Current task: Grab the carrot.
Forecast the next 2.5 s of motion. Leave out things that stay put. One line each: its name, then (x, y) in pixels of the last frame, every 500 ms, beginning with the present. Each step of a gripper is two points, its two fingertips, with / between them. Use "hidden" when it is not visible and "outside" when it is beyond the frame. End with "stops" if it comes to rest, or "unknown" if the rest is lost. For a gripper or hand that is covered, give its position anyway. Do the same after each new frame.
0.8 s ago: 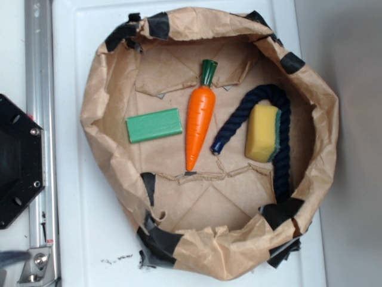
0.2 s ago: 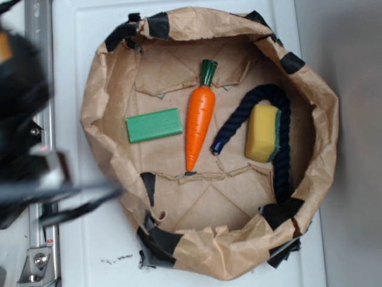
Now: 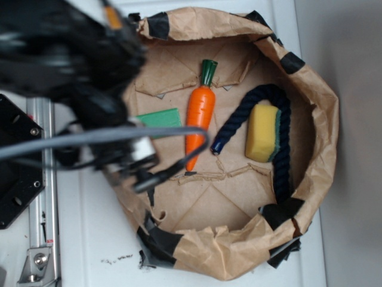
orange toy carrot: (200, 115) (200, 115) (200, 115) (203, 117) (198, 118) (230, 116)
green rectangular block: (154, 125) (154, 125) (154, 125) (154, 125) (152, 117) (152, 119)
robot's right gripper: (94, 75)/(124, 154) (195, 86)/(222, 139) (192, 93)/(217, 140) (204, 99)/(222, 136) (203, 98)/(213, 137) (240, 91)/(238, 146)

